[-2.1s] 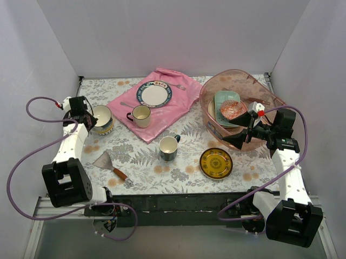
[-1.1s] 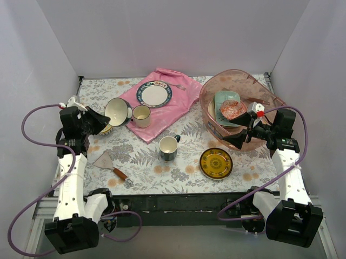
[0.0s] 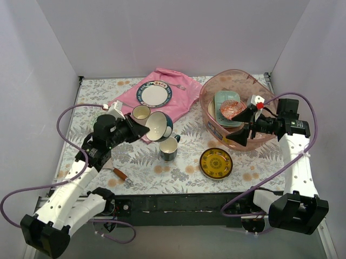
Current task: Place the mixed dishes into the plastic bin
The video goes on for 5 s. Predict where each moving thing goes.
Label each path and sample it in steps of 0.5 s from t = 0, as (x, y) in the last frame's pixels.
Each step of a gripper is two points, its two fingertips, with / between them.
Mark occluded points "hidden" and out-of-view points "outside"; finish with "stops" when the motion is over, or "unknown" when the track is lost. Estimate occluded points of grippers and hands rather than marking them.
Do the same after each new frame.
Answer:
dark blue bowl with white interior: (159, 126) (182, 140) (193, 142) (201, 142) (208, 139) (213, 134) (216, 131) (221, 125) (231, 111) (237, 101) (240, 95)
robot's left gripper: (148, 129)/(149, 129) (170, 139)/(171, 139) (180, 141)/(182, 141) (186, 142)/(188, 141) (194, 138)/(196, 138) (199, 134)/(201, 134) (187, 133)/(204, 132) (169, 134)/(189, 137) (149, 138)/(168, 141) (141, 144)/(160, 145) (137, 142)/(156, 141)
robot's right gripper: (225, 135)/(231, 119) (226, 135)/(233, 120) (227, 134)/(234, 121) (226, 136)/(234, 123) (220, 138)/(228, 126) (218, 129)/(220, 128) (219, 127)/(220, 126) (223, 122)/(224, 121) (236, 104)/(237, 104) (244, 98)/(244, 98) (244, 93)/(245, 92)

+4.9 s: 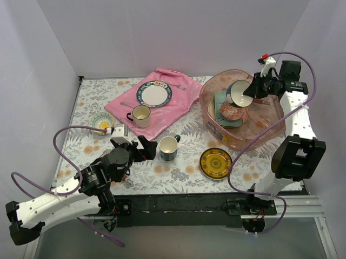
dark blue bowl with white interior: (240, 94) (237, 100) (234, 105) stops
robot's left gripper: (138, 142)/(157, 141) (138, 142)/(156, 141) (137, 142)/(155, 141) (136, 142)/(155, 141) (136, 143)/(154, 141) (136, 143)/(154, 141) (133, 141)/(151, 138) (128, 135)/(144, 128) (126, 131)/(140, 122) (121, 128)/(134, 117) (114, 126)/(126, 114)
robot's right gripper: (244, 92)/(245, 92) (241, 100)/(241, 100) (239, 105)/(239, 105) (237, 107)/(239, 106) (233, 106)/(243, 104) (238, 103)/(252, 98) (233, 109)/(246, 101) (225, 129)/(234, 118) stops

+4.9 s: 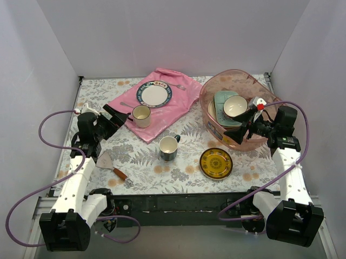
teal patterned bowl with yellow centre: hidden hidden (102, 123) (102, 123) (102, 123) (102, 123) (102, 123) (103, 123) (105, 122) (105, 122) (103, 115)
robot's left gripper: (115, 126)/(127, 115) (111, 127)/(121, 114) (102, 133)/(111, 118) (94, 138)/(102, 124) (95, 140)/(101, 130) (95, 135)/(97, 132) (93, 134)/(97, 128) (97, 136)/(99, 132) (97, 130)/(97, 129) (95, 129)/(96, 128) (93, 122)/(94, 121)

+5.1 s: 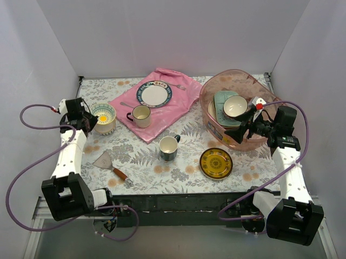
teal patterned bowl with yellow centre: (103, 114) (115, 114) (128, 114) (143, 115) (161, 120) (172, 125) (178, 127) (182, 128) (186, 129) (192, 129) (201, 128)
robot's left gripper: (94, 122)/(94, 121) (104, 118)/(105, 117) (116, 120)/(117, 120) (135, 122)/(136, 122) (150, 124)/(150, 124) (160, 129)/(161, 128) (164, 130)/(165, 130) (169, 131)/(170, 130) (173, 132)/(174, 131) (179, 131)/(180, 131) (187, 129)/(188, 129)
robot's right gripper: (225, 130)/(234, 118) (225, 131)/(235, 118) (227, 124)/(235, 109) (213, 124)/(218, 110) (214, 123)/(220, 109) (220, 116)/(229, 104) (217, 118)/(225, 108) (217, 122)/(224, 114) (216, 123)/(224, 115) (212, 125)/(220, 117) (206, 123)/(213, 119)

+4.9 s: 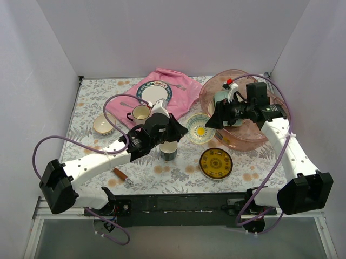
teal patterned bowl with yellow centre: (201, 128) (204, 125) (220, 114) (235, 103) (236, 103) (235, 105) stops
robot's left gripper: (186, 130)/(187, 130) (190, 126)/(192, 125) (172, 120)/(189, 119) (141, 129)/(159, 129) (136, 136)/(154, 135) (135, 136)/(153, 135) (135, 136)/(153, 135) (136, 136)/(154, 135) (128, 132)/(145, 127) (120, 133)/(132, 122) (116, 135)/(126, 122)
robot's right gripper: (205, 124)/(214, 119) (211, 119)/(211, 119) (225, 112)/(225, 112) (245, 98)/(245, 98) (245, 100)/(245, 100) (244, 102)/(245, 102) (242, 102)/(245, 101) (245, 95)/(251, 94) (236, 104)/(242, 100) (227, 128)/(232, 122) (226, 130)/(230, 123)

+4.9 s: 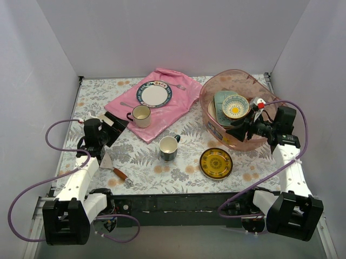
cream bowl: (104, 125) (104, 125) (104, 125) (104, 125) (104, 125) (104, 125) (104, 125) (104, 125) (104, 124) (107, 120) (122, 119)
robot's left gripper: (117, 134)/(127, 121) (115, 137)/(125, 123) (113, 137)/(123, 123) (111, 137)/(121, 123) (110, 138)/(120, 123) (109, 137)/(118, 122) (106, 136)/(116, 120) (103, 138)/(109, 127) (101, 137)/(102, 135) (95, 127)/(95, 126) (115, 124)/(116, 123)
robot's right gripper: (226, 130)/(230, 123) (226, 130)/(230, 123) (226, 130)/(230, 123) (226, 130)/(230, 123) (226, 130)/(230, 123) (226, 130)/(230, 123) (226, 130)/(230, 123) (226, 130)/(230, 123) (226, 130)/(230, 123) (226, 130)/(231, 123) (224, 137)/(230, 125)

